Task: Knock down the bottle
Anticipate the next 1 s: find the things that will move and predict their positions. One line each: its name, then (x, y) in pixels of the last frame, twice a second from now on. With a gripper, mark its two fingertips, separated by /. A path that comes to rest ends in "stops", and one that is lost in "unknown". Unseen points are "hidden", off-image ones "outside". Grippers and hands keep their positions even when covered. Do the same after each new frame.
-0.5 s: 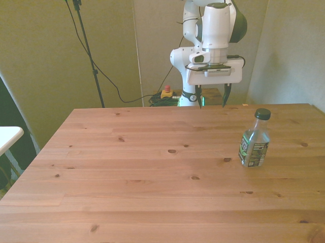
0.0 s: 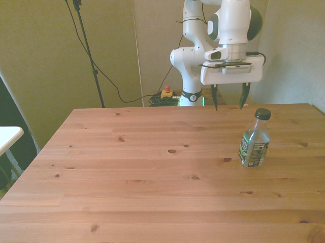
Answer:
gripper: (217, 108)/(239, 106) (233, 110)/(252, 110) (247, 113)/(256, 113)

